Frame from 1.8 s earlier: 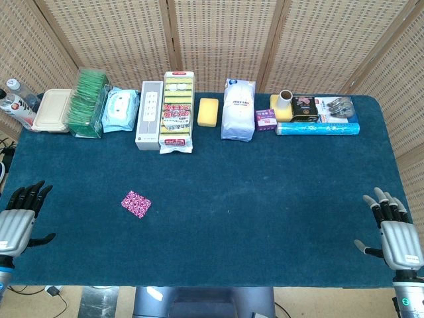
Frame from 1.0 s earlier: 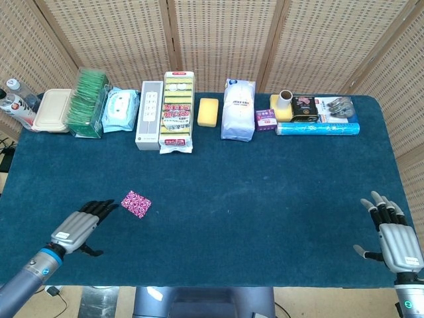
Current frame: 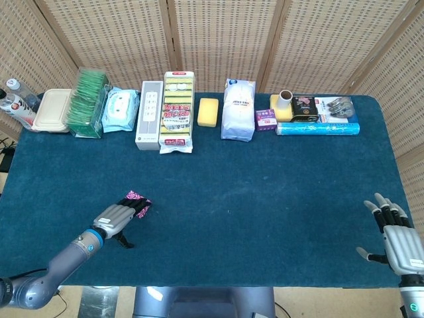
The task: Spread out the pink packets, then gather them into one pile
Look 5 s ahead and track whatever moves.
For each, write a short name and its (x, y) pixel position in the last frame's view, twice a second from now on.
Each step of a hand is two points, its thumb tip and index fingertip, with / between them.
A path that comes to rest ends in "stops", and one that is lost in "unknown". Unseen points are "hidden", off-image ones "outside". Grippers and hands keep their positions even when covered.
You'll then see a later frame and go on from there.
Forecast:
pink patterned packet: (136, 204) (136, 204) (133, 204) (121, 204) (103, 201) (95, 202) stops
pink patterned packet: (136, 204) (136, 204) (134, 204) (129, 204) (123, 204) (123, 204) (123, 204) (124, 204) (127, 208) (131, 216) (137, 223)
left robot hand: (132, 246)/(150, 204) (130, 248)/(146, 207) (125, 250)/(142, 209) (116, 250)/(131, 209) (100, 248)/(113, 207) (95, 244)/(108, 201) (116, 242)/(130, 199) (123, 245)/(138, 204) (125, 252)/(142, 211) (127, 260)/(147, 218) (128, 269)/(151, 227)

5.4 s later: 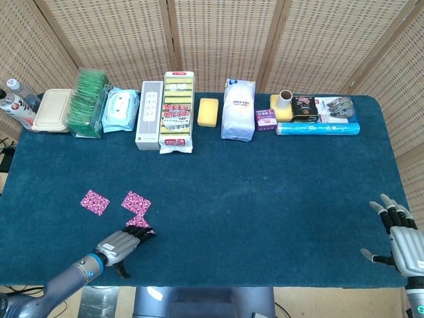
pink patterned packet: (136, 204) (136, 204) (136, 204) (136, 204) (136, 204) (136, 204) (135, 204) (134, 203) (121, 203) (101, 205) (95, 204)
left robot hand: (129, 276)/(154, 234) (133, 285)/(160, 243) (133, 262)/(156, 220) (130, 232)/(149, 195) (129, 216)/(144, 187) (132, 217)/(145, 191) (131, 217)/(143, 193) (130, 216)/(140, 194) (117, 216)/(127, 193) (95, 218)/(105, 195) (88, 217)/(98, 195)

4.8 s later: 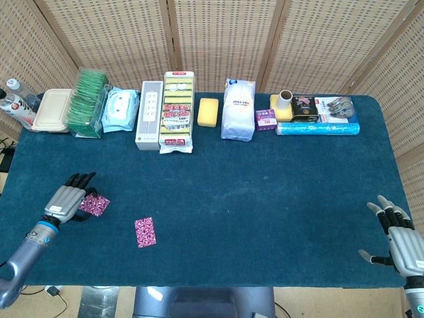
left robot hand: (88, 217)/(97, 195) (89, 217)/(99, 195) (89, 214)/(99, 192) (88, 214)/(96, 192) (87, 215)/(94, 193) (89, 215)/(93, 192) (90, 214)/(97, 193) (90, 215)/(97, 192) (91, 215)/(97, 192) (99, 216)/(110, 189) (130, 238)/(149, 219)

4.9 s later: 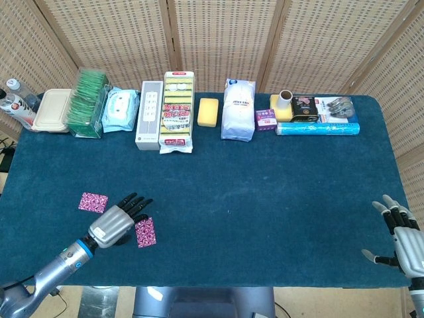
pink patterned packet: (145, 232) (145, 232) (145, 232) (145, 232) (145, 232) (146, 232) (145, 231) (142, 225) (130, 214) (102, 204) (86, 204)
left robot hand: (129, 238)/(148, 219) (135, 237)/(156, 219) (137, 237)/(159, 222) (138, 237)/(161, 224) (138, 237)/(163, 225) (139, 237)/(163, 225) (138, 236)/(160, 225) (135, 230)/(155, 217) (122, 222)/(139, 202) (94, 216)/(107, 192) (79, 217)/(89, 193)

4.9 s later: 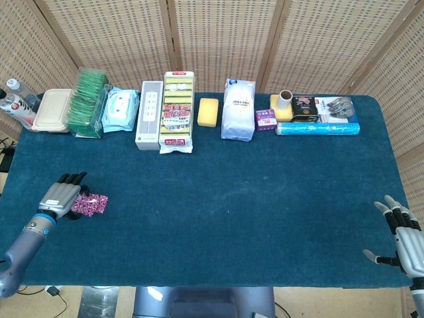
pink patterned packet: (85, 205) (90, 203) stops
left robot hand: (78, 217)/(88, 193) (84, 215)/(92, 192) (87, 215)/(94, 192) (86, 215)/(94, 192) (86, 214)/(93, 191) (87, 214)/(94, 192) (87, 214)/(93, 192) (87, 214)/(92, 191) (86, 214)/(92, 191) (86, 215)/(94, 190) (77, 210)/(82, 173)

